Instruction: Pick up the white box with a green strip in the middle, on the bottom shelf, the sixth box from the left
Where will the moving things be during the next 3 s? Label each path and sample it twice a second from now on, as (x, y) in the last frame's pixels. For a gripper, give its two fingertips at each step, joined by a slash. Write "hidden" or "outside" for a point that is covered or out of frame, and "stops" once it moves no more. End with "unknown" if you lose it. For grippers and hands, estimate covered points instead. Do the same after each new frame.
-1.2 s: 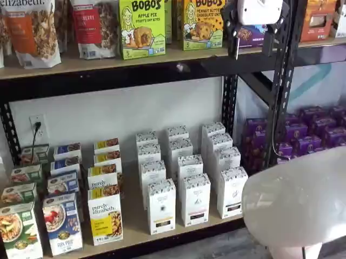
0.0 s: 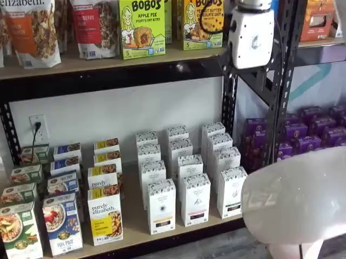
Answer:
white gripper with black fingers: (232, 93)/(260, 91) (229, 126)/(255, 122) (226, 150)/(250, 146) (223, 167)/(246, 162) (222, 178)/(244, 173) (218, 181)/(240, 177) (215, 184)/(236, 180)

